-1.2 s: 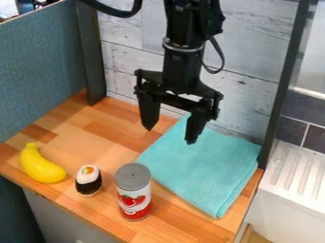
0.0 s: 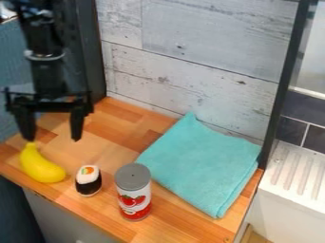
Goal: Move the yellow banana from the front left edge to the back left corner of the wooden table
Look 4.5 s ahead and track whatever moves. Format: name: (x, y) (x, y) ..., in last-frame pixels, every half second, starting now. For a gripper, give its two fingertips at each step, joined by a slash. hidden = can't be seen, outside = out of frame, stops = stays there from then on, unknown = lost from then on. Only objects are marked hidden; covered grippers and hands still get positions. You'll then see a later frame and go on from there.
yellow banana: (40, 166) (40, 166) (40, 166) (40, 166) (46, 158) (54, 147) (62, 135) (70, 121) (78, 123) (84, 122)
black robot gripper: (30, 141)/(76, 141) (9, 156)/(55, 149) (9, 164)/(52, 155) (18, 168)/(58, 157) (29, 163)/(63, 152) (39, 156)/(66, 146) (48, 143)/(73, 137) (57, 128)/(81, 127) (66, 130)/(89, 130) (63, 114)/(93, 116)

